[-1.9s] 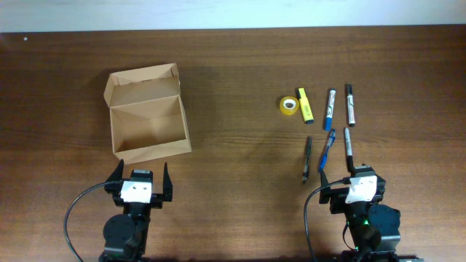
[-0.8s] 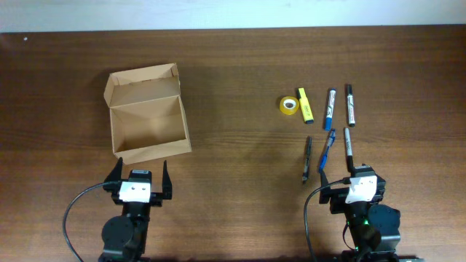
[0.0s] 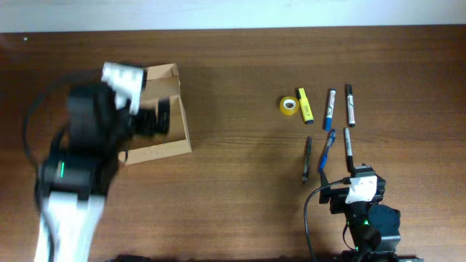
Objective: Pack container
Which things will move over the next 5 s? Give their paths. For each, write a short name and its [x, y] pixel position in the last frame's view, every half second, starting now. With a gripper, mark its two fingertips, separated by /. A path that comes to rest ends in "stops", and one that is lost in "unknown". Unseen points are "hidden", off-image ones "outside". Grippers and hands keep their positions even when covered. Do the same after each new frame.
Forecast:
open cardboard box: [148, 114] [148, 114] [148, 114] [151, 116] [185, 116] [220, 116] [227, 117] stops
robot's left gripper: [122, 92]/[167, 99] [168, 91]/[197, 86] [171, 116]/[197, 109] [190, 125]/[191, 125] [252, 125]/[253, 125] [269, 123]/[269, 123] [258, 135]/[271, 133] [255, 109]/[279, 108] [195, 65]/[221, 61] [83, 64]/[121, 45] [57, 70]/[94, 48]
robot's right gripper: [323, 171]/[361, 166] [323, 171]/[361, 166] [323, 171]/[361, 166] [323, 171]/[361, 166] [323, 171]/[361, 166] [323, 171]/[361, 166] [323, 171]/[361, 166] [323, 171]/[361, 166] [324, 170]/[361, 165] [322, 165]/[360, 158] [307, 75]/[341, 68]

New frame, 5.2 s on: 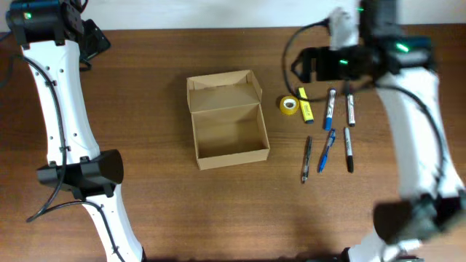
yellow tape roll: [289, 106] [289, 106] [289, 106] [288, 106] [287, 104] [285, 95] [271, 86] [241, 102] [216, 141] stops
robot's right gripper: [289, 69]/[323, 66] [275, 88]/[299, 84] [274, 102]/[295, 99] [271, 107]/[291, 104] [277, 107]/[279, 106] [281, 91]/[281, 91] [275, 69]/[275, 69] [224, 102]/[224, 102] [226, 134]/[226, 134] [229, 117]/[229, 117] [301, 56]/[301, 56]

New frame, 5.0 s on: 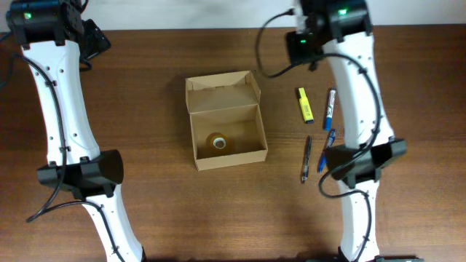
yellow highlighter: [305, 106] [305, 106] [305, 106] [305, 103] [295, 86] [250, 73] [222, 132] [222, 145] stops
robot's right gripper: [301, 56]/[301, 56] [311, 94]/[315, 94] [297, 106]/[315, 103] [304, 110]/[305, 110] [303, 75]/[304, 75] [241, 81]/[243, 80] [232, 140]/[232, 138] [227, 152]/[228, 144] [218, 94]/[225, 81] [326, 63]/[340, 60] [326, 109]/[336, 110]

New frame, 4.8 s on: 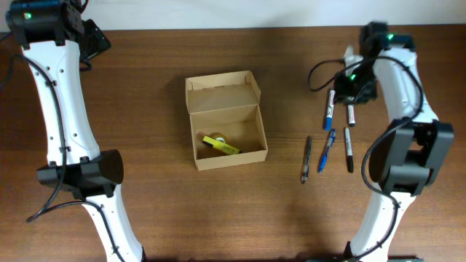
white marker with blue cap: [330, 109] [330, 109] [330, 109] [331, 103] hidden hidden hidden [231, 143] [233, 140] stops
robot's right gripper: [333, 103]/[342, 103] [327, 105]/[337, 107] [325, 115]/[335, 117] [330, 119]/[330, 119] [307, 54]/[308, 53] [232, 101]/[232, 101] [240, 137]/[240, 137] [240, 152]/[240, 140] [234, 89]/[246, 70] [349, 59]/[373, 56] [346, 102]/[363, 103]

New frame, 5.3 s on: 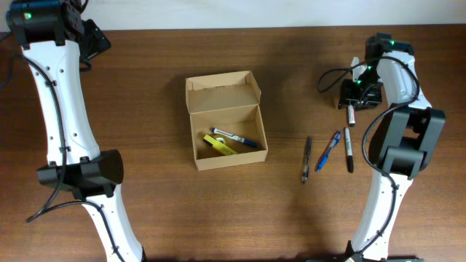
white marker with black cap: [350, 105] [331, 104] [287, 104] [243, 103] [224, 131] [229, 137] stops
robot's right gripper: [340, 107]/[354, 109] [346, 108]/[346, 109] [332, 59]/[332, 59] [247, 96]/[247, 96] [230, 134]/[230, 134] [234, 150]/[235, 141] [245, 70]/[260, 56] [317, 84]/[330, 82] [298, 134]/[311, 134] [299, 149]/[311, 149] [305, 152]/[305, 152]

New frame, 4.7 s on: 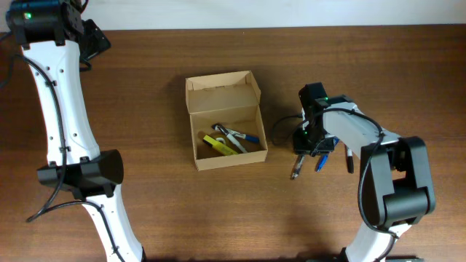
black ballpoint pen: [301, 157] [306, 159] [293, 104] [263, 101] [231, 128] [233, 130] stops
robot's right gripper: [299, 153]/[311, 153] [305, 151]/[305, 151] [303, 66]/[303, 66] [233, 109]/[233, 109] [222, 133]/[222, 133] [225, 141]/[225, 129] [326, 50]/[344, 41] [356, 111]/[364, 114] [336, 144]/[346, 150] [328, 139]/[338, 146] [327, 155]/[334, 160]

